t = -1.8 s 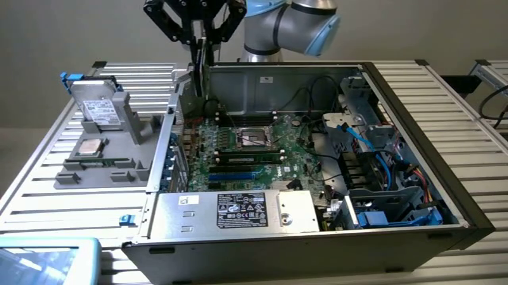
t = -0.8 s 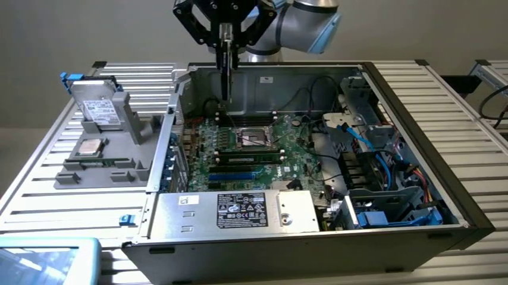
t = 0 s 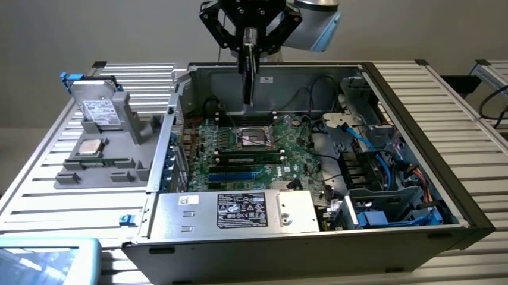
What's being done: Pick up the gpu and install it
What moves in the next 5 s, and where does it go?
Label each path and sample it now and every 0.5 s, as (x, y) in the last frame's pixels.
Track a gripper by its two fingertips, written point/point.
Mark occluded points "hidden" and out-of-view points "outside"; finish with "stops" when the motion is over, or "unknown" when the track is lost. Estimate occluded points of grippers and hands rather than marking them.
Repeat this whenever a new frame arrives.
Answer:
graphics card with black cooler: (249, 78) (258, 80) (266, 82) (275, 83) (283, 85) (286, 85) (286, 85) (285, 85) (283, 85) stops
gripper: (254, 68)/(242, 68) (268, 73)/(256, 73) (279, 77)/(267, 77) (284, 81)/(273, 81) (290, 84)/(279, 84) (290, 84)/(279, 84) (289, 84)/(278, 84) (287, 84)/(277, 85) (286, 83)/(276, 85) stops

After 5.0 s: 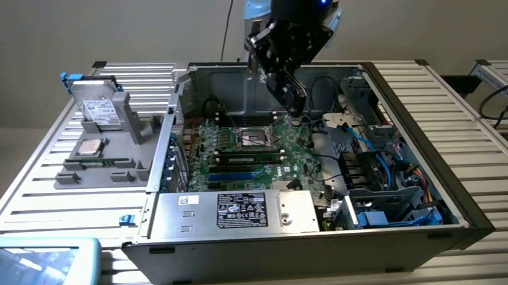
graphics card with black cooler: (279, 84) (277, 83) (275, 83) (274, 82) (272, 82) (270, 82) (269, 82) (268, 83) (267, 84) stops
gripper: (283, 83)/(274, 86) (282, 83)/(273, 86) (280, 83)/(272, 87) (279, 84)/(271, 88) (278, 84)/(271, 89) (277, 84)/(271, 89) (276, 85)/(270, 90) (275, 85)/(270, 91) stops

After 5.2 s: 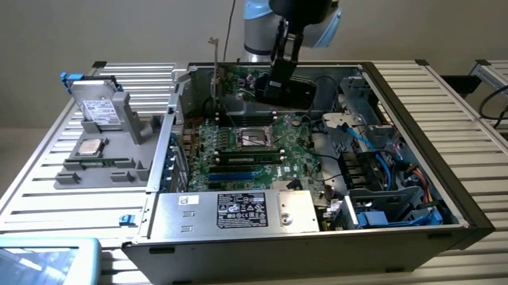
graphics card with black cooler: (265, 87) (264, 88) (264, 90) (265, 91) (265, 92) (266, 92) (265, 94) (263, 96) (262, 97) stops
gripper: (272, 88)/(271, 95) (271, 89)/(272, 96) (271, 90)/(272, 97) (271, 91)/(273, 98) (271, 91)/(274, 98) (273, 91)/(275, 98) (271, 93)/(273, 99) (270, 95)/(272, 102) (269, 98)/(270, 104) stops

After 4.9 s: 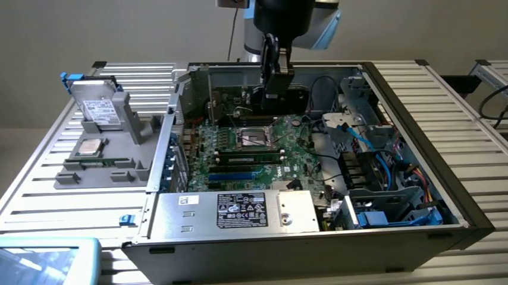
graphics card with black cooler: (260, 101) (259, 99) (258, 99) (255, 101) (254, 104) (252, 106) (250, 109) (248, 113) (246, 117) (243, 120) (242, 125)
gripper: (267, 100)/(268, 106) (266, 99)/(268, 105) (266, 98)/(267, 104) (263, 100)/(265, 107) (262, 103)/(264, 110) (261, 106)/(263, 112) (258, 109)/(259, 116) (256, 113)/(257, 119) (254, 116)/(255, 123) (252, 120)/(252, 127) (250, 124)/(251, 131)

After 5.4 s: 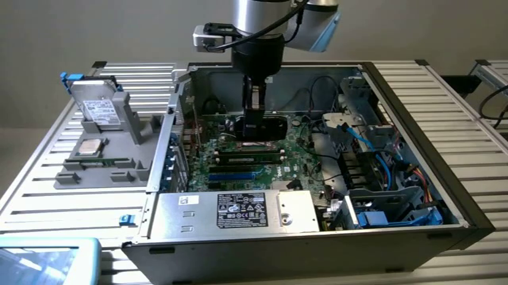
graphics card with black cooler: (240, 128) (240, 134) (240, 139) (239, 143) (238, 144) (237, 145) (237, 145) (236, 145) (234, 146) (232, 147) (231, 150)
gripper: (250, 128)/(250, 134) (249, 132)/(250, 139) (249, 138)/(249, 145) (248, 143)/(248, 150) (247, 144)/(247, 151) (247, 144)/(247, 151) (247, 144)/(247, 151) (245, 144)/(245, 151) (243, 145)/(243, 152) (241, 146)/(241, 153) (241, 148)/(240, 156)

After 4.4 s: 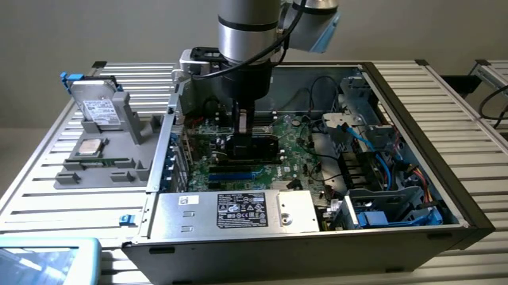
graphics card with black cooler: (232, 146) (231, 149) (231, 152) (231, 153) (231, 154) (231, 154) (231, 155) (230, 156) (230, 157) stops
gripper: (241, 145)/(241, 152) (241, 148)/(240, 155) (241, 150)/(240, 158) (241, 152)/(240, 159) (241, 152)/(240, 160) (241, 153)/(240, 160) (241, 153)/(240, 161) (240, 154)/(240, 161) (240, 155)/(240, 163) stops

